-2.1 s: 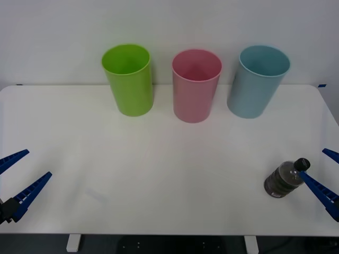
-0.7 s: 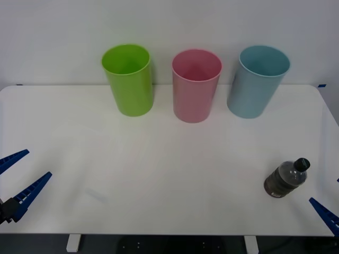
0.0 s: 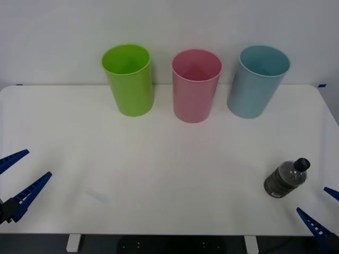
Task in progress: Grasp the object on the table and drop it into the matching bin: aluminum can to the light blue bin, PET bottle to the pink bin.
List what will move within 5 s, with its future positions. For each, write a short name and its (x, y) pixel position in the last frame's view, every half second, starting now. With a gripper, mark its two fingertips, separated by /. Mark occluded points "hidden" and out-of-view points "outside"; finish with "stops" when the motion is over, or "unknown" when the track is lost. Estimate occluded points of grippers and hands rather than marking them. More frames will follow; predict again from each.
PET bottle with black cap: (286, 179) (286, 179) (286, 179) (286, 179) (285, 179) (285, 178) (287, 171) (292, 155) (297, 131) (297, 102) (291, 71)
robot's right gripper: (301, 209)/(326, 190) (287, 201)/(310, 184) (275, 190)/(297, 176) (267, 182)/(290, 169) (267, 181)/(288, 169) (275, 176)/(280, 173) (277, 169)/(282, 166) (281, 155)/(286, 152) (284, 133)/(288, 130) (286, 101)/(290, 98) (276, 74)/(279, 70)

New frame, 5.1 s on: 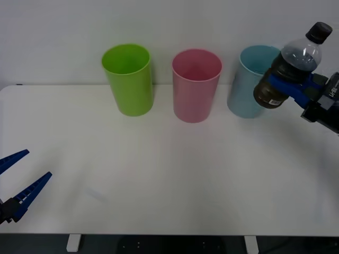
PET bottle with black cap: (290, 67) (266, 46) (240, 34) (218, 30) (205, 35) (203, 59) (200, 80) hidden hidden hidden hidden
robot's right gripper: (273, 70)/(277, 66) (252, 48)/(256, 45) (226, 35)/(230, 32) (207, 34)/(211, 31) (195, 31)/(200, 29) (192, 32)/(201, 27) (185, 36)/(208, 24) (199, 42)/(221, 28) (222, 56)/(243, 39) (245, 81)/(266, 61) (266, 112)/(289, 90)

